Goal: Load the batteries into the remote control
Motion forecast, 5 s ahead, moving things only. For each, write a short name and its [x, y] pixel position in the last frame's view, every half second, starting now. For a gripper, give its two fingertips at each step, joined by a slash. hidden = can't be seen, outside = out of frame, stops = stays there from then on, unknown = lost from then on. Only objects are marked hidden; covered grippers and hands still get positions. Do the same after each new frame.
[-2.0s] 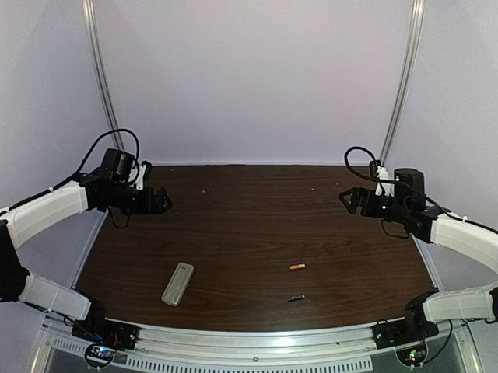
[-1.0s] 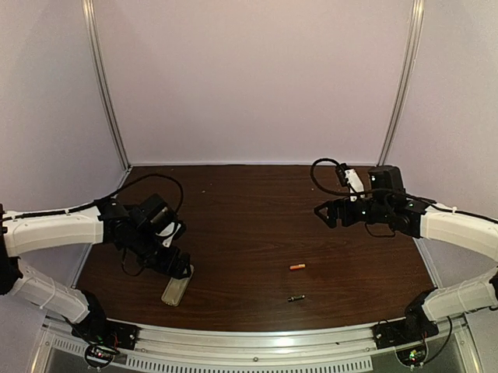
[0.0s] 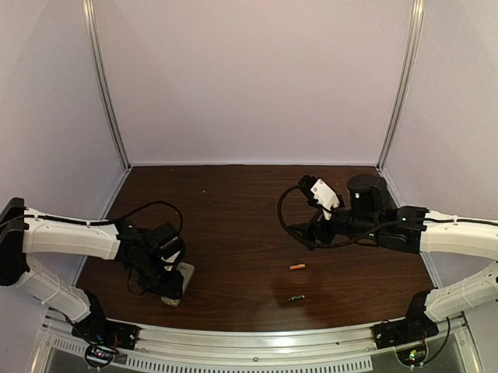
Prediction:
white remote control: [177, 284] [190, 274] [211, 263] [222, 277] [229, 284] [231, 288] [234, 288] [239, 280] [272, 173] [279, 167] [275, 172]
gray battery cover: [182, 274] [195, 263] [218, 251] [231, 265] [240, 274] [242, 277] [245, 279] [250, 276] hidden hidden hidden
robot's left gripper: [165, 292]/[181, 296] [168, 292]/[183, 296] [201, 269]/[214, 272] [210, 288]/[221, 293] [216, 296]/[227, 301] [218, 298]/[229, 303] [218, 298]/[229, 303] [213, 256]/[229, 256] [176, 206]/[193, 203] [185, 205]/[204, 210] [233, 194]/[254, 208]
robot's right gripper: [288, 228]/[309, 202] [289, 222]/[310, 196] [269, 266]/[280, 232] [255, 295]/[253, 269] [246, 296]/[241, 273] [242, 288]/[239, 277] [242, 287]/[240, 280] [248, 280]/[248, 271] [271, 186]/[277, 182] [275, 177]/[280, 179] [271, 181]/[276, 184]

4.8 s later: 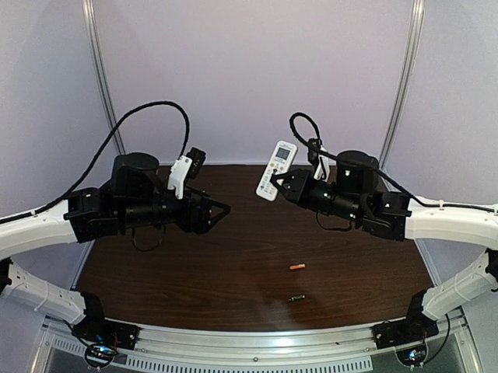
white remote control: [276, 171] [274, 174] [272, 174] [262, 175] [242, 186] [234, 222] [240, 255] [242, 264] [243, 265] [246, 266] [248, 262]
robot's left gripper: [209, 197]/[229, 209] [250, 193]/[270, 206] [257, 192]/[274, 203] [257, 199]/[272, 210] [234, 214]/[237, 223] [225, 253]/[213, 256] [228, 280]/[214, 283] [228, 286]/[212, 286] [228, 286]/[212, 286] [231, 287]/[217, 287] [231, 286]/[217, 286]
robot's right gripper: [272, 180]/[276, 182] [270, 183]/[274, 186] [264, 185]/[269, 188] [261, 178]/[280, 188] [290, 183]/[307, 161] [276, 231]/[276, 189] [258, 273]/[252, 244] [254, 280]/[248, 254] [270, 269]/[266, 244] [266, 272]/[263, 253] [265, 270]/[263, 257]

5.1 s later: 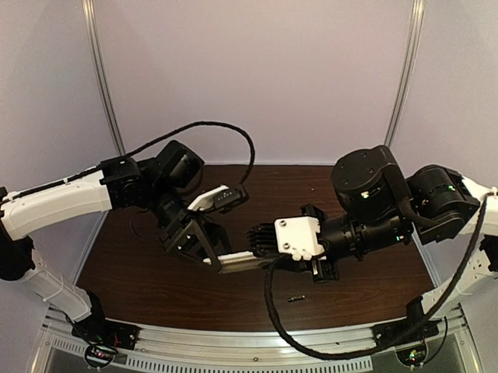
white remote control: [249, 260] [264, 214] [260, 212] [251, 223] [247, 227] [247, 227] [250, 231] [253, 230] [260, 219] [288, 201] [295, 215]
gray battery cover: [230, 267] [246, 210] [244, 206] [237, 217] [233, 221] [234, 222] [237, 225] [240, 224] [240, 237] [188, 226] hidden
robot's left gripper: [234, 267]/[218, 269] [191, 169]/[198, 182] [199, 197]/[213, 201] [222, 208]/[235, 212] [228, 217]/[240, 221] [227, 216]/[239, 220] [231, 222]/[242, 225] [231, 219]/[240, 221] [232, 220]/[240, 222] [214, 216]/[224, 221] [232, 217]/[241, 246]
robot's right gripper: [264, 265]/[263, 252] [270, 216]/[274, 210] [261, 221]/[265, 222] [250, 227]/[254, 230] [248, 229]/[252, 232] [249, 230]/[252, 233] [250, 234]/[253, 236] [254, 232]/[257, 235] [260, 224]/[265, 225] [287, 206]/[292, 207] [300, 220]/[303, 221]

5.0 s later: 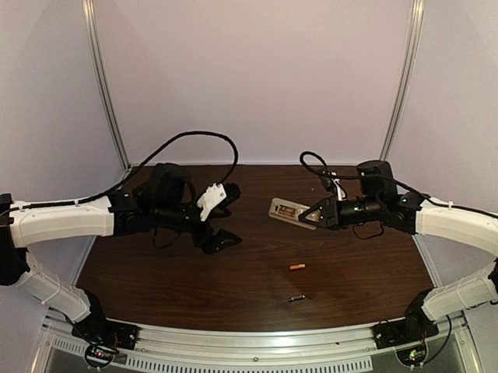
white remote control: [295, 214] [289, 232] [282, 243] [275, 242] [278, 229] [282, 213] [300, 202] [318, 201] [334, 205] [346, 213] [350, 216]
robot's left gripper: [230, 215]/[240, 241] [248, 221]/[249, 260] [260, 224]/[261, 258] [263, 233]/[263, 256] [263, 219]/[271, 240] [262, 213]/[273, 232] [256, 209]/[273, 240] [254, 227]/[264, 249] [274, 248]/[278, 263] [291, 258]/[293, 271] [295, 264]/[296, 276]
robot's right gripper: [300, 218]/[303, 219] [296, 242]/[298, 242] [288, 251]/[289, 251] [285, 250]/[286, 250] [286, 213]/[290, 215] [287, 206]/[289, 208] [302, 196]/[303, 199] [328, 195]/[329, 196] [340, 197]/[342, 199] [353, 205]/[356, 208] [357, 208]/[360, 211]

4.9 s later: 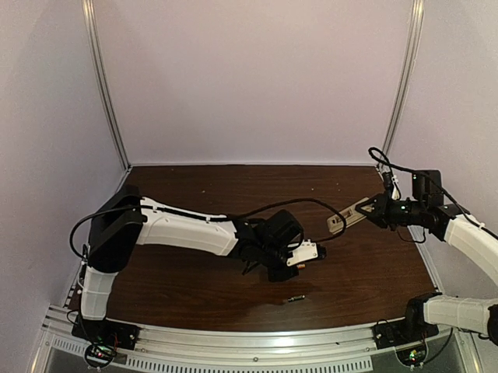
white remote control: [350, 215] [351, 218] [351, 220] [340, 230] [306, 235] [287, 244] [278, 247] [276, 251] [276, 250] [274, 251] [273, 260]
orange battery: [297, 267] [297, 267] [297, 268] [268, 254] [258, 234] [262, 245] [267, 248] [268, 250] [268, 249] [266, 252] [264, 261]
robot's left gripper: [295, 264]/[297, 275] [292, 262]/[294, 272] [295, 268]/[296, 270] [264, 255]/[265, 257] [254, 235]/[255, 237] [258, 248]/[259, 250] [261, 250]/[262, 252] [263, 250]/[264, 252] [264, 245]/[268, 253] [258, 234]/[266, 252] [245, 250]/[243, 268]
robot's right gripper: [357, 208]/[359, 211] [358, 209]/[361, 212] [358, 212]/[360, 215] [347, 222]/[348, 226] [313, 227]/[315, 230] [293, 236]/[295, 239] [285, 239]/[287, 243] [283, 242]/[285, 246] [283, 240]/[284, 245] [283, 242]/[284, 246] [280, 247]/[282, 251]

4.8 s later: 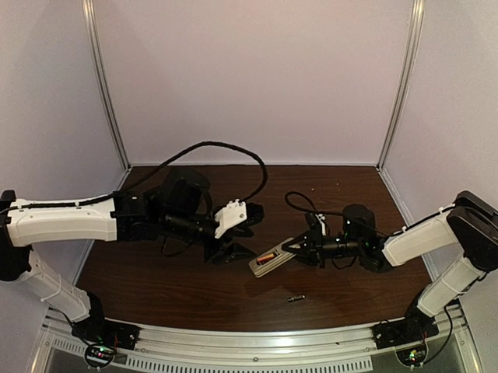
white remote control: [275, 257] [270, 263] [266, 269] [262, 274] [260, 276] [259, 275] [260, 268] [263, 259] [265, 256] [266, 254] [271, 251]
orange battery: [265, 258] [262, 265] [258, 271] [256, 276] [255, 277] hidden [252, 270] [254, 261] [256, 257] stops
robot's left gripper: [252, 236]/[254, 256] [248, 260]/[243, 276] [250, 278]/[246, 288] [250, 280]/[246, 289] [250, 283]/[246, 290] [253, 274]/[248, 288] [251, 254]/[251, 268] [248, 249]/[251, 261] [253, 247]/[258, 259] [252, 244]/[258, 255] [251, 243]/[257, 254]
robot's right gripper: [283, 248]/[284, 252] [280, 252]/[282, 256] [272, 258]/[274, 262] [269, 264]/[271, 267] [266, 264]/[267, 268] [265, 264]/[266, 267] [269, 256]/[270, 259] [271, 247]/[273, 250] [272, 245]/[274, 249] [273, 244]/[275, 248] [278, 241]/[279, 245]

